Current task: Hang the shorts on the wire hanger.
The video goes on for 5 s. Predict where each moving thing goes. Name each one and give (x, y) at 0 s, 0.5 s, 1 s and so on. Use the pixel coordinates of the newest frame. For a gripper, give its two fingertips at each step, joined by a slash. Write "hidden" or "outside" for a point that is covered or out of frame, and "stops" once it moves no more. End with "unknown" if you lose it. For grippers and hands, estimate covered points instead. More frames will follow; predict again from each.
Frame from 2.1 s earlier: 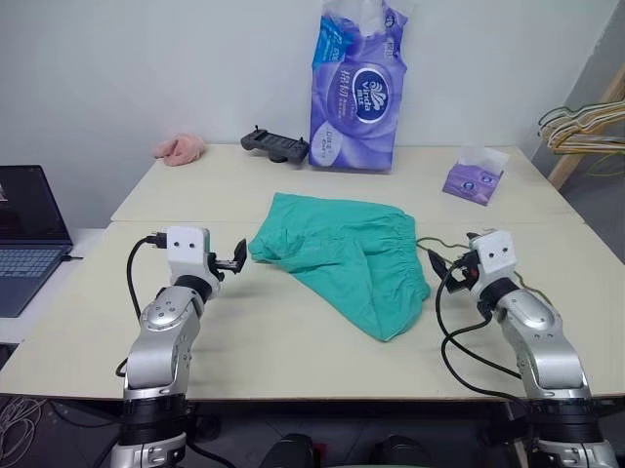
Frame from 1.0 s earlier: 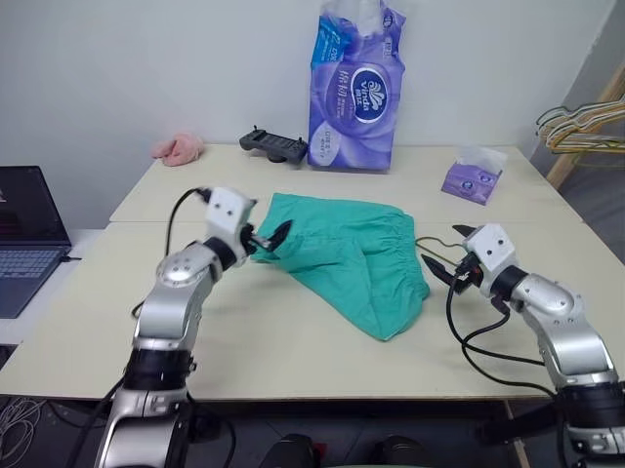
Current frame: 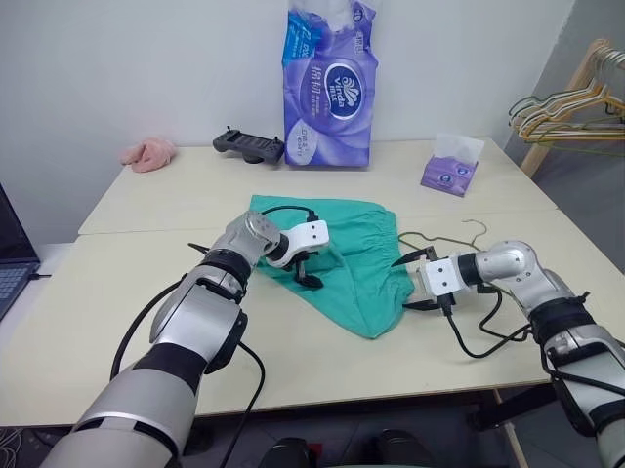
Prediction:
green shorts: (332, 255) (326, 253) (319, 249) (316, 268) (313, 220) (300, 134) (293, 225) (287, 298) (284, 302) (281, 305) (278, 308)
olive green wire hanger: (466, 256) (461, 254) (456, 252) (461, 254) (476, 260) (475, 260) (467, 258) (461, 256) (459, 255) (456, 253) (454, 252)
left gripper: (317, 243)/(322, 286) (320, 248)/(323, 270) (309, 254)/(311, 258) (264, 296)/(266, 301) (218, 225)/(221, 231) (183, 89)/(186, 96) (191, 238)/(194, 245) (202, 364)/(204, 371) (191, 381)/(186, 405) (181, 398)/(168, 438) (173, 412)/(155, 463)
right gripper: (402, 305)/(392, 265) (396, 287)/(390, 266) (394, 274)/(394, 271) (407, 307)/(406, 302) (419, 231)/(419, 226) (411, 104)/(411, 98) (400, 245)/(400, 240) (392, 354)/(392, 349) (396, 367)/(393, 346) (401, 380)/(395, 343) (404, 390)/(396, 340)

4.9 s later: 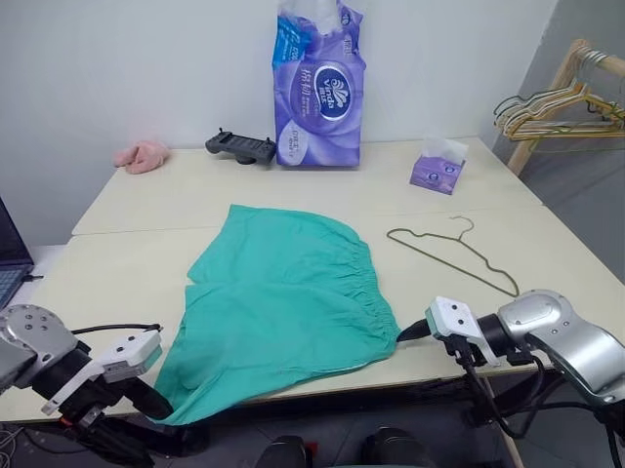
green shorts: (278, 308) (278, 308) (278, 308) (278, 308) (278, 308) (266, 308) stops
olive green wire hanger: (454, 252) (454, 252) (454, 252) (459, 251) (457, 248) (442, 243) (441, 243) (442, 246) (444, 245) (437, 220) (427, 178)
left gripper: (172, 412)/(153, 465) (179, 410)/(164, 454) (160, 412)/(139, 455) (162, 301)/(159, 332) (338, 222)/(353, 248) (393, 238)/(409, 265) (397, 245)/(414, 271) (396, 244)/(412, 271) (386, 241)/(403, 268) (356, 213)/(377, 241) (325, 169)/(352, 201)
right gripper: (404, 390)/(396, 340) (404, 389)/(394, 337) (404, 391)/(395, 340) (405, 374)/(400, 325) (440, 272)/(459, 241) (477, 249)/(503, 220) (468, 260)/(494, 243) (471, 266)/(500, 257) (479, 268)/(489, 263) (481, 233)/(484, 230) (486, 175)/(487, 172)

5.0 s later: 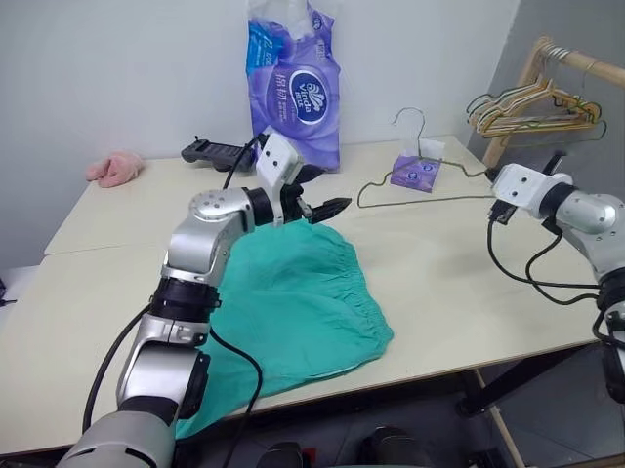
olive green wire hanger: (427, 178) (393, 181) (360, 183) (361, 186) (363, 185) (355, 193) (356, 194) (355, 201) (353, 211) (352, 238) (351, 265)
left gripper: (325, 169)/(352, 201) (321, 178)/(340, 210) (334, 202)/(347, 236) (333, 205)/(342, 226) (334, 209)/(337, 213) (309, 206)/(311, 210) (310, 207)/(311, 211) (307, 210)/(309, 214) (306, 214)/(309, 220) (305, 225)/(316, 246) (305, 237)/(322, 271)
right gripper: (486, 175)/(487, 172) (462, 158)/(463, 154) (429, 149)/(430, 144) (419, 162)/(420, 149) (411, 179)/(413, 157) (427, 188)/(440, 135) (412, 195)/(415, 163) (408, 191)/(410, 176) (404, 198)/(404, 194) (405, 230)/(405, 226) (406, 263)/(406, 258)

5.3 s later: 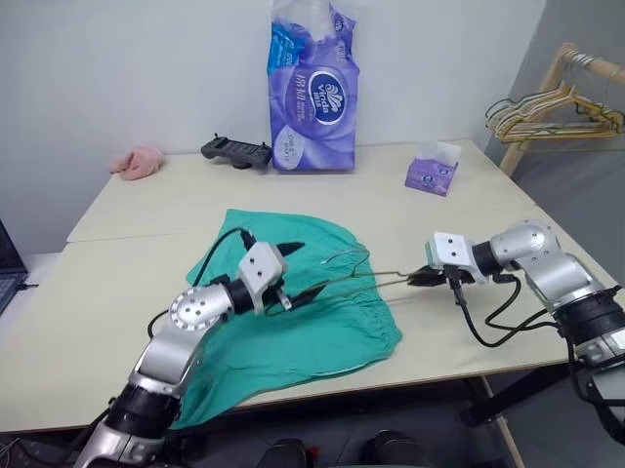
green shorts: (280, 312) (274, 314) (265, 316) (266, 317) (272, 316) (274, 314) (272, 312) (272, 310) (268, 306) (274, 304) (280, 297)
olive green wire hanger: (351, 282) (368, 256) (393, 234) (435, 261) (447, 284) (451, 289) (436, 283) (407, 277) (377, 256) (383, 265) (373, 247)
left gripper: (305, 244)/(326, 286) (315, 221)/(326, 263) (328, 207)/(328, 250) (300, 246)/(313, 287) (281, 290)/(306, 327) (278, 288)/(303, 325) (275, 286)/(301, 324) (276, 284)/(300, 323) (276, 284)/(300, 325) (280, 282)/(302, 322) (284, 287)/(305, 329)
right gripper: (407, 283)/(407, 278) (425, 258)/(425, 253) (449, 240)/(449, 236) (491, 295)/(491, 291) (495, 351)/(496, 347) (498, 358)/(499, 354) (481, 355)/(483, 352) (449, 351)/(451, 347) (406, 322)/(408, 318) (414, 333)/(416, 329) (396, 309)/(398, 305)

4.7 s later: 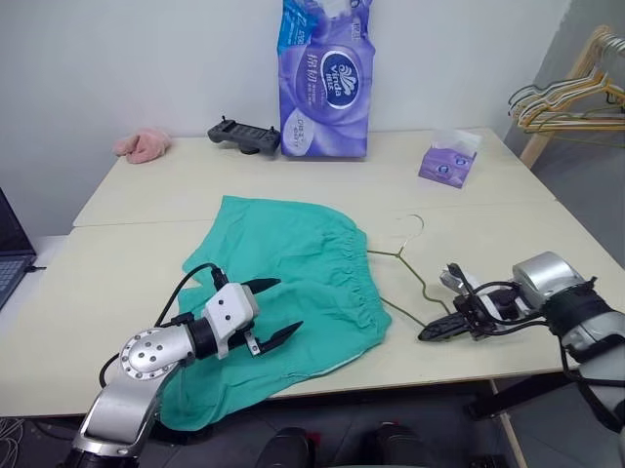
green shorts: (276, 303) (281, 295) (279, 294) (276, 286) (279, 279) (277, 274) (267, 276) (265, 278) (262, 277) (265, 285) (263, 287)
olive green wire hanger: (386, 269) (368, 238) (366, 228) (362, 198) (355, 181) (336, 164) (314, 164) (301, 167) (298, 171) (302, 178) (294, 180)
left gripper: (281, 281)/(303, 321) (284, 293)/(303, 335) (281, 302)/(291, 345) (269, 260)/(276, 306) (231, 103)/(248, 147) (229, 112)/(240, 159) (262, 145)/(276, 196) (265, 161)/(278, 202) (264, 188)/(267, 191) (279, 193)/(281, 196) (267, 200)/(270, 204)
right gripper: (418, 338)/(420, 334) (388, 298)/(390, 294) (386, 287)/(388, 283) (383, 258)/(385, 255) (387, 247)/(389, 244) (387, 217)/(389, 213) (383, 196)/(385, 191) (378, 184)/(379, 179) (374, 182)/(375, 175) (356, 200)/(359, 166) (343, 219)/(344, 197)

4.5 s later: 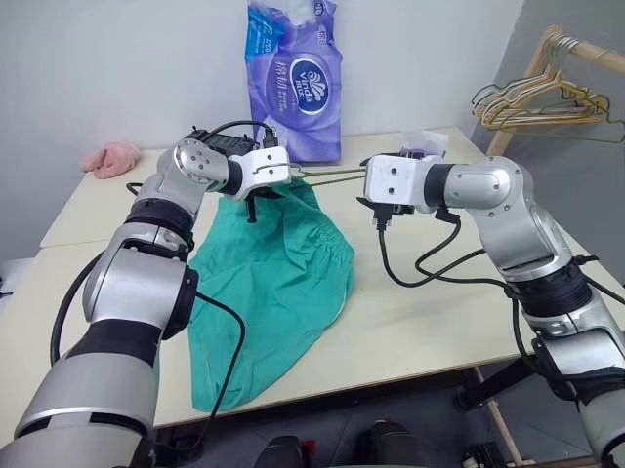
green shorts: (266, 285) (263, 287) (261, 290) (259, 291) (261, 291) (280, 284) (306, 272) (308, 271) (308, 269) (313, 268) (324, 270)
olive green wire hanger: (303, 177) (294, 180) (286, 182) (279, 183) (278, 185) (279, 195) (281, 210) (279, 213) (280, 214) (284, 214) (293, 224)
left gripper: (279, 192)/(282, 196) (268, 199)/(271, 203) (256, 207)/(259, 211) (248, 211)/(251, 214) (248, 213)/(251, 217) (255, 225)/(258, 229) (259, 240)/(261, 244) (251, 241)/(254, 245) (238, 240)/(241, 244) (241, 230)/(244, 233) (253, 230)/(256, 234)
right gripper: (356, 199)/(360, 164) (344, 218)/(345, 195) (331, 236)/(330, 226) (322, 251)/(321, 246) (327, 252)/(327, 248) (353, 229)/(353, 225) (373, 201)/(374, 197) (370, 203)/(371, 199) (367, 204)/(368, 200) (349, 207)/(350, 203) (328, 218)/(331, 199)

